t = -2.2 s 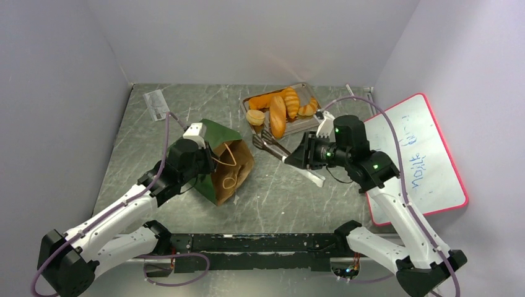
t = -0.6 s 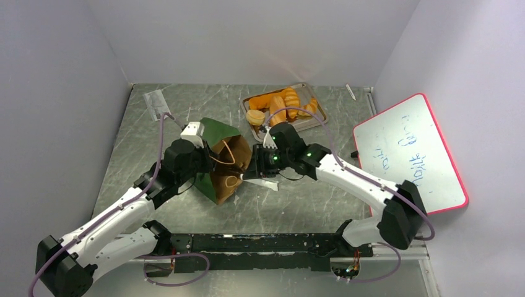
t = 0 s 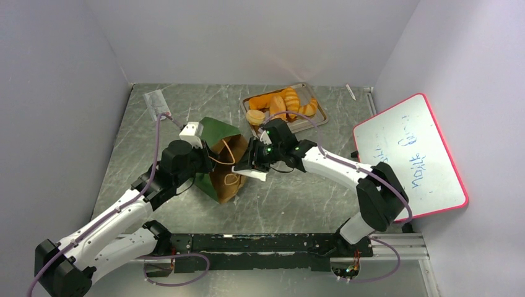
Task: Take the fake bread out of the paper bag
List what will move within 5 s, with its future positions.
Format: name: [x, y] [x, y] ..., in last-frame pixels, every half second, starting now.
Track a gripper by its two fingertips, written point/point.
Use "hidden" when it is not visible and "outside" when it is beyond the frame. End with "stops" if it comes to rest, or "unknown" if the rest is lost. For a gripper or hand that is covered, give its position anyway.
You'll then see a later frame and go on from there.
green paper bag: [212, 159] [210, 157] [210, 157] [211, 160] [211, 161] [210, 163] [204, 164] [195, 160] [189, 157] [198, 146] [208, 136]
metal tongs: [231, 168] [226, 166] [225, 166] [225, 170] [222, 172] [231, 169] [248, 169] [263, 173] [276, 160] [291, 130] [305, 101]
fake bread slice: hidden hidden hidden hidden hidden hidden [221, 158] [228, 157] [244, 136] [271, 102] [298, 73]
robot's left gripper: [217, 154]/[219, 154] [218, 155]/[220, 155] [217, 156]/[220, 156] [218, 161]/[220, 162] [221, 164]/[223, 164] [216, 161]/[218, 162] [210, 163]/[212, 163] [204, 161]/[206, 160] [198, 153]/[200, 152] [200, 138]/[202, 137] [203, 129]/[206, 129]
robot's right gripper: [235, 168]/[242, 172] [230, 167]/[236, 172] [228, 162]/[233, 168] [227, 167]/[233, 174] [224, 174]/[227, 178] [235, 168]/[236, 169] [252, 171]/[253, 172] [263, 174]/[265, 175] [275, 167]/[277, 168] [293, 117]/[295, 119] [304, 102]/[306, 104]

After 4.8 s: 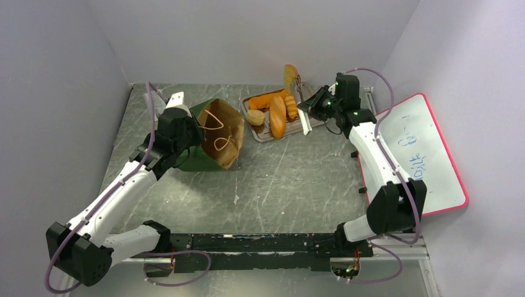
green paper bag: [207, 137] [215, 135] [229, 134] [232, 139] [236, 140] [236, 140] [236, 140] [236, 140] [237, 135] [236, 127] [227, 122]
metal tongs: [302, 107] [308, 98] [307, 102] [305, 111] [304, 115] [307, 117] [309, 117] [311, 120] [314, 136] [313, 154] [310, 165]
fake bread slice: [291, 78] [304, 72] [302, 81] [304, 88] [307, 93] [309, 94] [310, 96] stops
robot's left gripper: [202, 129]/[205, 129] [204, 130]/[207, 130] [215, 129]/[218, 129] [221, 130]/[223, 130] [224, 139]/[226, 139] [224, 138]/[226, 139] [225, 138]/[226, 139] [225, 137]/[227, 138] [226, 130]/[228, 131] [223, 123]/[225, 122] [212, 117]/[213, 115]
robot's right gripper: [300, 107]/[302, 108] [311, 93]/[313, 95] [305, 103]/[307, 105] [304, 112]/[305, 114] [303, 117]/[304, 120] [305, 117]/[307, 122] [306, 117]/[308, 123] [306, 116]/[309, 122] [312, 123]/[315, 127] [311, 155]/[315, 159] [307, 167]/[312, 170]

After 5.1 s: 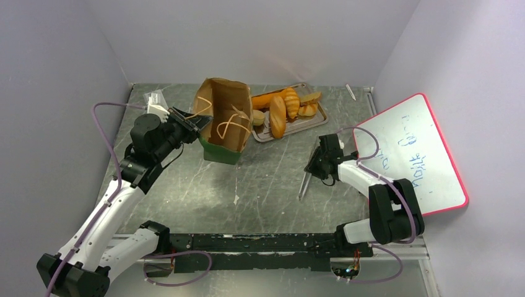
green paper bag: [224, 121] [219, 123] [214, 125] [212, 131] [213, 134] [207, 136] [202, 140] [198, 144] [199, 139] stops
robot's left gripper: [211, 118]/[212, 116] [208, 122]/[209, 120] [201, 121]/[201, 119] [201, 128]/[201, 126] [203, 131]/[203, 119] [195, 128]/[199, 112] [193, 133]/[199, 117] [199, 130]/[205, 118] [203, 128]/[209, 117] [205, 126]/[211, 118] [208, 129]/[213, 123]
robot's right gripper: [306, 170]/[312, 173] [307, 168]/[317, 174] [308, 154]/[321, 160] [299, 142]/[313, 147] [295, 142]/[310, 146] [294, 143]/[309, 147] [291, 142]/[306, 146] [262, 122]/[276, 124] [234, 129]/[248, 131] [234, 116]/[248, 118] [232, 105]/[246, 107]

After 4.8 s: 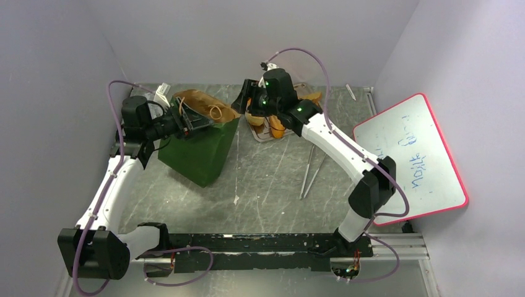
green paper bag: [199, 138] [204, 139] [204, 141] [205, 139] [215, 124] [220, 114] [220, 117] [223, 119] [219, 124] [211, 128] [208, 129]
robot's left gripper: [207, 128]/[213, 121] [211, 131]/[215, 127] [214, 132]/[216, 130] [215, 135]/[218, 131] [214, 133]/[219, 126] [220, 136]/[229, 128] [212, 129]/[224, 119] [201, 119]/[214, 107] [167, 126]/[175, 109] [162, 139]/[167, 125] [149, 135]/[153, 120]
robot's right gripper: [233, 106]/[248, 108] [236, 114]/[250, 115] [232, 124]/[240, 124] [232, 123]/[233, 123] [240, 111]/[241, 111] [239, 101]/[239, 101] [241, 105]/[242, 105] [243, 107]/[244, 107] [239, 114]/[240, 114] [226, 120]/[232, 121] [215, 117]/[240, 119]

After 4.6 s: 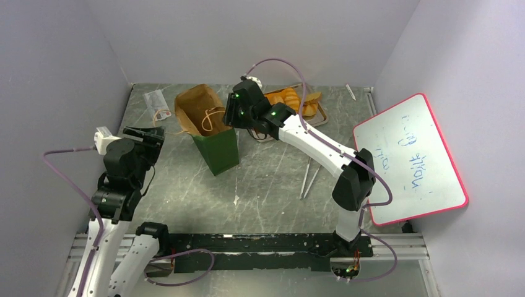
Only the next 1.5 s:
robot's left gripper: [158, 140]/[163, 127] [143, 132]/[148, 116] [109, 96]/[121, 75] [73, 121]/[87, 100]
robot's right gripper: [223, 120]/[234, 122] [215, 114]/[241, 116] [258, 85]/[287, 88] [319, 109]/[344, 116]

